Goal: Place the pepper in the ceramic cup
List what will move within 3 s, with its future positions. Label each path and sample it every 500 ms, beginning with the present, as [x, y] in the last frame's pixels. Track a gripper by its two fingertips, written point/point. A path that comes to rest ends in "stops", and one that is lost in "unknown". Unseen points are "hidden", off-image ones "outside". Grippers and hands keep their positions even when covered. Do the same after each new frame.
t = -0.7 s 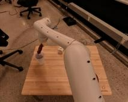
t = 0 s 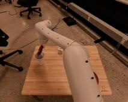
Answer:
robot's right gripper: [42, 47]/[41, 47] [42, 48]/[41, 48] [42, 49]/[41, 48] [43, 50]/[40, 48] [44, 50]/[40, 48] [44, 50]/[41, 48] [45, 51]/[39, 48]

